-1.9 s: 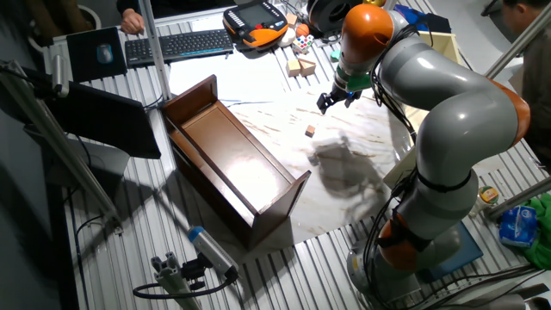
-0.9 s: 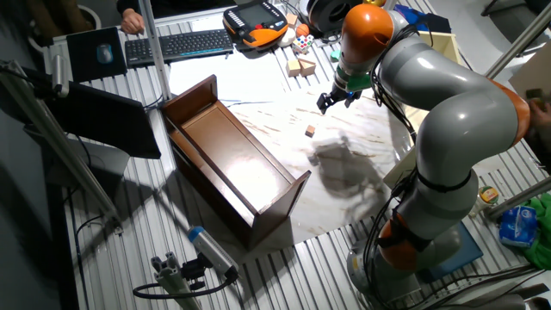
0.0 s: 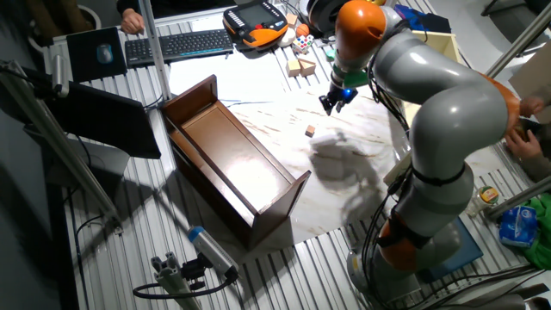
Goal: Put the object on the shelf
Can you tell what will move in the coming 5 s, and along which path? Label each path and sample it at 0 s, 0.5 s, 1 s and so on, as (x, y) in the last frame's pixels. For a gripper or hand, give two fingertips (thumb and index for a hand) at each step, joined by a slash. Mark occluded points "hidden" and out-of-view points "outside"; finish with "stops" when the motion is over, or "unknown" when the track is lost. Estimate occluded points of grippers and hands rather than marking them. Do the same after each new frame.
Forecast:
bystander's left-side hand: (529, 114)/(522, 115) (499, 126)/(490, 128) (506, 134)/(503, 144) (509, 139)/(507, 151) (513, 140)/(510, 154) (516, 141)/(514, 156) (519, 141)/(510, 153) (514, 138)/(506, 153) (512, 138)/(505, 154) (517, 145)/(504, 155) (517, 145)/(506, 154)
human hand on the right: (529, 133)/(513, 132) (534, 134)/(517, 130) (532, 142)/(515, 137) (527, 150)/(511, 143) (524, 155)/(512, 148) (526, 155)/(516, 149) (521, 156)/(509, 148) (519, 155)/(506, 148) stops
gripper: (327, 113)/(336, 111) (318, 114)/(332, 111) (310, 119)/(326, 116) (307, 126)/(323, 123) (304, 129)/(319, 126) (302, 131)/(318, 128) (302, 132)/(318, 129) (305, 132)/(314, 130) (306, 128)/(315, 126) (309, 130)/(318, 129) (305, 130)/(314, 129)

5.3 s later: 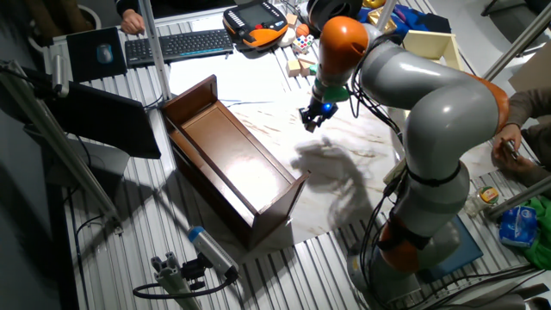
small wooden cube: (311, 127) (310, 127) (310, 127) (304, 129) (294, 129) (292, 126) (291, 126) (287, 129) (280, 136) (274, 148) (273, 152)
gripper: (306, 127)/(316, 126) (306, 128)/(315, 125) (306, 128)/(315, 125) (301, 130)/(311, 129) (291, 130)/(302, 129) (286, 126)/(298, 125) (287, 126)/(297, 124) (283, 129)/(294, 128) (274, 136)/(286, 136) (268, 147)/(280, 148) (267, 151)/(279, 153)

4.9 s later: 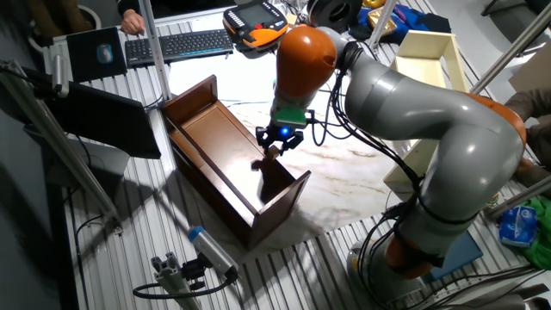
small wooden cube: (273, 152) (273, 152) (274, 152) (274, 151) (270, 154) (264, 159) stops
human hand on the left: (144, 27)/(140, 32) (144, 27)/(140, 32) (144, 27)/(140, 32) (144, 27)/(140, 32) (144, 27)/(140, 32) (144, 27)/(140, 32) (144, 27)/(140, 32) (144, 27)/(140, 32) (144, 27)/(140, 32) (147, 28)/(143, 33) (159, 31)/(152, 37)
gripper: (267, 151)/(279, 153) (267, 151)/(279, 153) (267, 150)/(280, 152) (267, 151)/(280, 151) (261, 156)/(274, 156) (258, 157)/(271, 158) (256, 156)/(272, 159) (263, 146)/(282, 148) (281, 135)/(288, 135) (297, 133)/(297, 133) (305, 132)/(305, 132)

